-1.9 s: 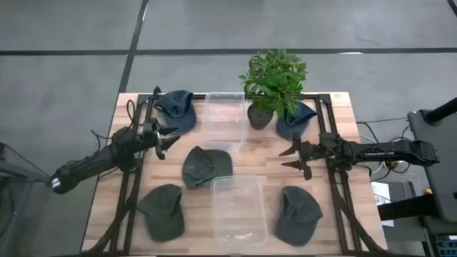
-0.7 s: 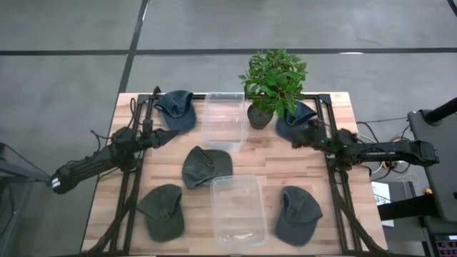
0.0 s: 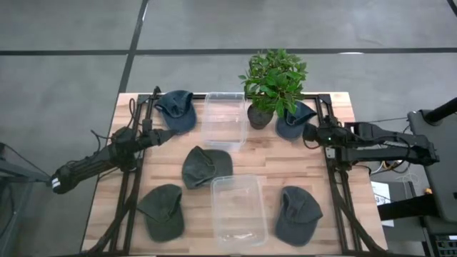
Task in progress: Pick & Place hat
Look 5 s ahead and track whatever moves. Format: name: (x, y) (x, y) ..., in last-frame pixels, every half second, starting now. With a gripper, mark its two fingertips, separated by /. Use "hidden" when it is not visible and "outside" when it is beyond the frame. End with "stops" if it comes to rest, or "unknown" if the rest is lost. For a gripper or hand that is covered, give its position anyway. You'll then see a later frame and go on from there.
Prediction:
navy baseball cap: (295, 120) (295, 120) (295, 120) (295, 120) (295, 120) (292, 123) (293, 135) (293, 150) (284, 166) (248, 161) (202, 137)
robot's left gripper: (180, 132)/(180, 132) (178, 128)/(178, 127) (177, 127)/(178, 125) (177, 127)/(178, 125) (177, 128)/(178, 125) (177, 127)/(177, 125) (177, 128)/(178, 125) (178, 128)/(177, 125) (178, 129)/(178, 125) (179, 128)/(177, 125) (171, 118)/(165, 117)
robot's right gripper: (304, 135)/(309, 137) (301, 134)/(305, 137) (304, 135)/(308, 138) (303, 131)/(307, 135) (301, 129)/(304, 132) (298, 131)/(298, 131) (305, 138)/(305, 138) (307, 153)/(307, 153) (304, 170)/(305, 170) (264, 162)/(264, 162) (220, 132)/(220, 132)

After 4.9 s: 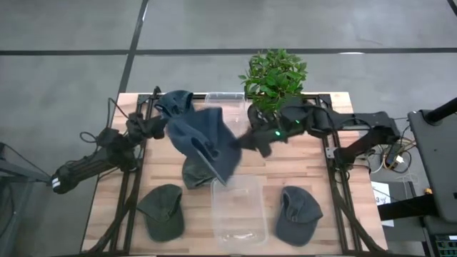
navy baseball cap: (204, 142) (192, 118) (180, 94) (177, 81) (178, 81) (174, 79) (176, 82) (197, 98) (216, 108) (227, 111) (227, 119)
robot's left gripper: (172, 119)/(167, 118) (165, 112)/(161, 114) (163, 108)/(159, 111) (173, 105)/(171, 108) (186, 102)/(187, 104) (185, 102)/(185, 102) (180, 102)/(180, 102) (200, 121)/(200, 121) (214, 129)/(214, 129) (217, 126)/(218, 125) (212, 124)/(216, 122)
robot's right gripper: (227, 143)/(228, 143) (207, 99)/(207, 98) (201, 98)/(201, 97) (206, 88)/(206, 88) (206, 87)/(206, 87) (207, 89)/(207, 88) (204, 113)/(209, 104) (214, 117)/(218, 104) (212, 121)/(215, 108) stops

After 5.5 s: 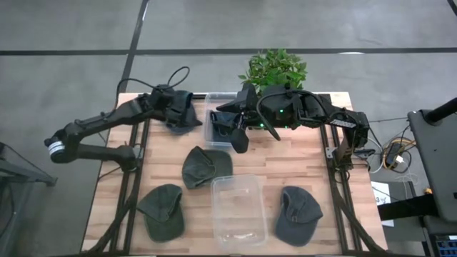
navy baseball cap: (177, 111) (177, 111) (177, 111) (177, 111) (177, 111) (182, 110) (186, 99) (179, 74) (192, 85) (208, 99) (220, 109)
robot's left gripper: (197, 125)/(201, 124) (171, 126)/(178, 126) (161, 128)/(168, 127) (165, 128)/(172, 126) (167, 127)/(173, 123) (174, 121)/(175, 120) (176, 108)/(177, 108) (168, 85)/(169, 85) (180, 97)/(180, 97) (197, 112)/(197, 112) (210, 117)/(210, 117)

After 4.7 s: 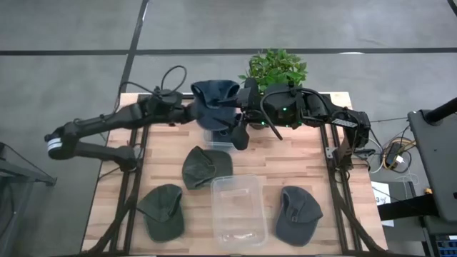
navy baseball cap: (215, 104) (223, 111) (224, 118) stops
robot's left gripper: (202, 114)/(202, 114) (211, 118)/(212, 118) (211, 122)/(213, 122) (208, 121)/(213, 118) (196, 106)/(199, 103) (193, 102)/(196, 100) (193, 101)/(196, 99) (194, 104)/(197, 102) (195, 105)/(197, 103) stops
robot's right gripper: (214, 118)/(217, 105) (214, 118)/(217, 105) (214, 119)/(217, 105) (214, 120)/(218, 107) (226, 131)/(228, 118) (261, 175)/(260, 165) (283, 204)/(283, 193) (292, 226)/(300, 218) (303, 253)/(314, 250) (308, 244)/(318, 241) (305, 236)/(315, 233)

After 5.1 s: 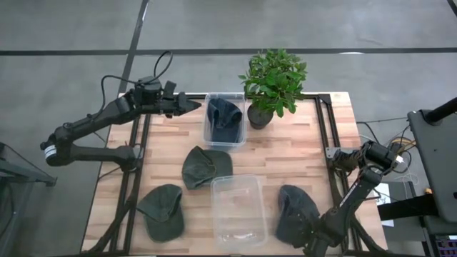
gray-blue baseball cap: (296, 215) (288, 213) (278, 211) (285, 196) (282, 194) (268, 170) (247, 111) (223, 84) (219, 82) (214, 80) (205, 78)
robot's left gripper: (197, 107)/(200, 105) (197, 106)/(200, 105) (197, 106)/(200, 105) (197, 106)/(200, 105) (198, 105)/(200, 103) (199, 106)/(201, 105) (196, 100)/(196, 100) (190, 97)/(189, 100) (193, 98)/(191, 103) (193, 95)/(192, 97) (186, 92)/(186, 93)
robot's right gripper: (303, 236)/(312, 233) (290, 234)/(298, 231) (290, 227)/(291, 226) (307, 216)/(307, 216) (304, 213)/(304, 213) (282, 194)/(282, 194) (259, 136)/(259, 136) (239, 111)/(239, 110) (234, 105)/(234, 105) (230, 105)/(230, 105) (223, 107)/(225, 106)

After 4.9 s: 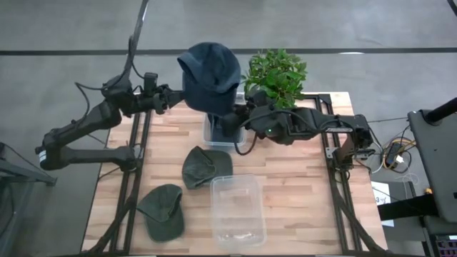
gray-blue baseball cap: (210, 79) (187, 75) (199, 89) (219, 100) (225, 108) (227, 113) stops
robot's left gripper: (189, 94)/(189, 94) (170, 87)/(170, 87) (186, 100)/(186, 101) (202, 105)/(202, 105) (211, 116)/(211, 116) (211, 124)/(213, 124) (206, 122)/(211, 121) (191, 134)/(194, 134) (185, 152)/(186, 154) (187, 172)/(185, 176) (184, 198)/(179, 204)
robot's right gripper: (226, 106)/(227, 106) (220, 123)/(228, 114) (221, 124)/(231, 112) (221, 124)/(230, 111) (222, 123)/(231, 109) (223, 121)/(232, 107) (223, 118)/(232, 104) (222, 113)/(232, 100) (224, 116)/(233, 103) (223, 119)/(232, 108) (220, 127)/(230, 117)

